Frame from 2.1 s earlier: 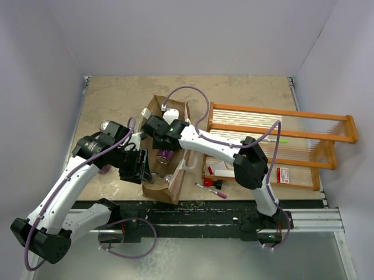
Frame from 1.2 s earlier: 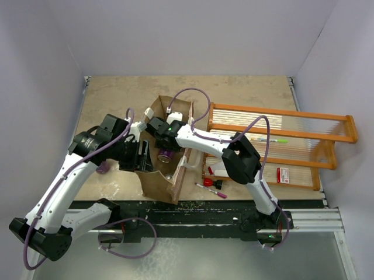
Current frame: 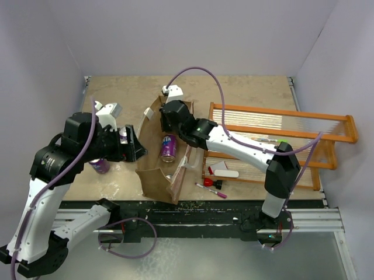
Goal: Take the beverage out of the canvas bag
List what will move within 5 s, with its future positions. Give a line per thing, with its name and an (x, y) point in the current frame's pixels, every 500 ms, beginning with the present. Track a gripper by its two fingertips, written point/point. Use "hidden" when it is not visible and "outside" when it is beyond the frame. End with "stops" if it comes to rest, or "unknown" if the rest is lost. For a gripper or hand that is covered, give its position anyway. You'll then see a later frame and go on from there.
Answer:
purple soda can: (168, 149) (168, 149) (170, 152) (169, 152) (168, 143) (166, 135) (164, 129) (162, 128) (162, 128) (162, 127) (157, 125)
robot's left gripper: (127, 150)/(147, 151) (130, 163)/(149, 163) (130, 176)/(141, 176) (130, 175)/(141, 175) (129, 168)/(146, 168) (127, 162)/(145, 160) (132, 137)/(151, 132) (150, 127)/(167, 123) (159, 136)/(172, 134) (160, 132)/(172, 132) (150, 126)/(165, 125)
robot's right gripper: (162, 119)/(162, 119) (156, 141)/(173, 140) (163, 147)/(182, 149) (164, 149)/(177, 150) (161, 142)/(175, 140) (159, 135)/(172, 129) (158, 134)/(168, 121) (157, 138)/(164, 121) (155, 140)/(161, 122) (154, 138)/(159, 121) (154, 138)/(162, 112)

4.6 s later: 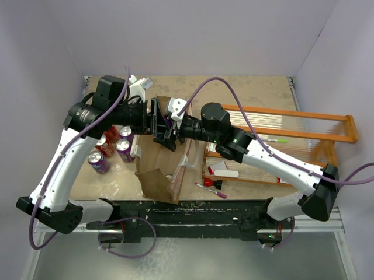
purple soda can: (161, 127) (155, 124) hidden (119, 172) (121, 169) (122, 166) stops
robot's left gripper: (159, 131)/(171, 130) (146, 124)/(161, 123) (105, 154)/(122, 147) (109, 178)/(123, 167) (115, 175)/(127, 164) (118, 172)/(129, 161) (117, 175)/(132, 160) (112, 171)/(128, 155) (123, 165)/(140, 157) (131, 177)/(148, 172) (134, 193)/(147, 188)
robot's right gripper: (153, 139)/(160, 118) (156, 134)/(166, 109) (164, 121)/(177, 97) (171, 125)/(185, 101) (172, 127)/(186, 103) (170, 129)/(184, 106) (165, 140)/(173, 116) (165, 150)/(170, 128) (154, 174)/(156, 151) (153, 182)/(159, 161) (155, 183)/(162, 164)

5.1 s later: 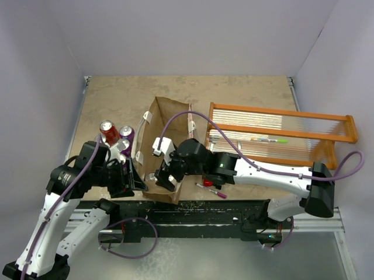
robot's left gripper: (135, 193)/(147, 188) (139, 195)/(146, 192) (142, 190)/(143, 190) (145, 185)/(146, 185) (146, 182)/(147, 182) (146, 183)/(146, 183) (144, 186)/(145, 186) (145, 182)/(146, 182) (146, 182)/(146, 181) (146, 181)/(146, 181) (135, 179)/(151, 177)
robot's right gripper: (156, 183)/(164, 163) (159, 172)/(168, 150) (150, 179)/(157, 158) (147, 181)/(153, 160) (150, 177)/(158, 158) (151, 174)/(161, 157) (152, 175)/(163, 158) (149, 180)/(158, 161) (147, 187)/(154, 169) stops

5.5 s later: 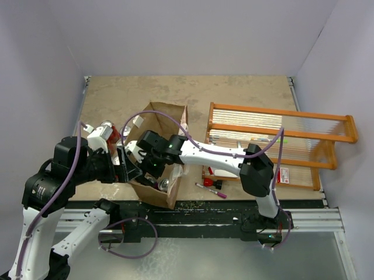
purple soda can: (151, 183) (151, 183) hidden hidden (155, 154) (160, 142) hidden hidden (165, 146) stops
robot's left gripper: (123, 170)/(142, 171) (120, 172)/(140, 172) (119, 176)/(138, 176) (117, 180)/(136, 180) (117, 179)/(136, 179) (119, 176)/(138, 175) (120, 167)/(140, 165) (121, 147)/(142, 146) (128, 129)/(149, 128) (140, 127)/(159, 126) (159, 134)/(177, 135)
robot's right gripper: (145, 190)/(153, 172) (149, 189)/(158, 172) (149, 185)/(158, 173) (155, 174)/(164, 162) (154, 154)/(165, 143) (158, 143)/(169, 132) (162, 151)/(171, 140) (158, 150)/(172, 134) (157, 121)/(175, 103) (194, 90)/(221, 75) (216, 69)/(249, 57)

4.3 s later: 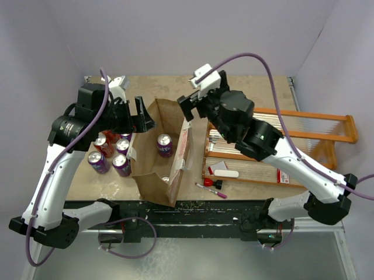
purple soda can: (165, 146) (165, 146) (165, 146) (165, 146) (165, 146) (165, 146) (167, 144) (168, 128) (155, 111) (144, 97) hidden
robot's left gripper: (136, 125)/(156, 124) (152, 130)/(169, 130) (155, 141)/(174, 141) (158, 140)/(177, 141) (155, 137)/(175, 139) (158, 147)/(174, 149) (159, 146)/(173, 148) (161, 132)/(176, 132) (153, 119)/(169, 119) (124, 100)/(143, 99) (90, 109)/(109, 104)
robot's right gripper: (183, 97)/(208, 80) (211, 72)/(242, 60) (220, 74)/(253, 62) (220, 75)/(253, 62) (212, 78)/(243, 63) (212, 78)/(243, 62) (212, 92)/(240, 73) (191, 90)/(217, 73) (190, 88)/(216, 70) stops

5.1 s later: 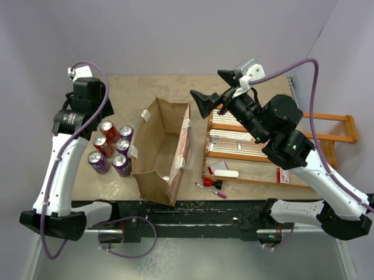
purple soda can: hidden (84, 115) (85, 124) (87, 126) (90, 129) (91, 130) (92, 130) (92, 130) hidden hidden hidden
robot's left gripper: (85, 112)/(103, 106) (75, 121)/(89, 112) (77, 129)/(89, 121) (81, 132)/(94, 123) (84, 135)/(96, 127) (74, 119)/(91, 106) (105, 104)/(122, 94) (115, 117)/(131, 109) (117, 123)/(133, 116) (120, 135)/(137, 130) (115, 140)/(134, 136)
robot's right gripper: (192, 89)/(218, 70) (196, 88)/(222, 70) (198, 89)/(224, 70) (198, 91)/(224, 72) (198, 91)/(224, 73) (186, 95)/(210, 76) (178, 100)/(200, 78) (155, 155)/(160, 128) (160, 166)/(165, 144) (158, 176)/(169, 155) (161, 180)/(171, 161)

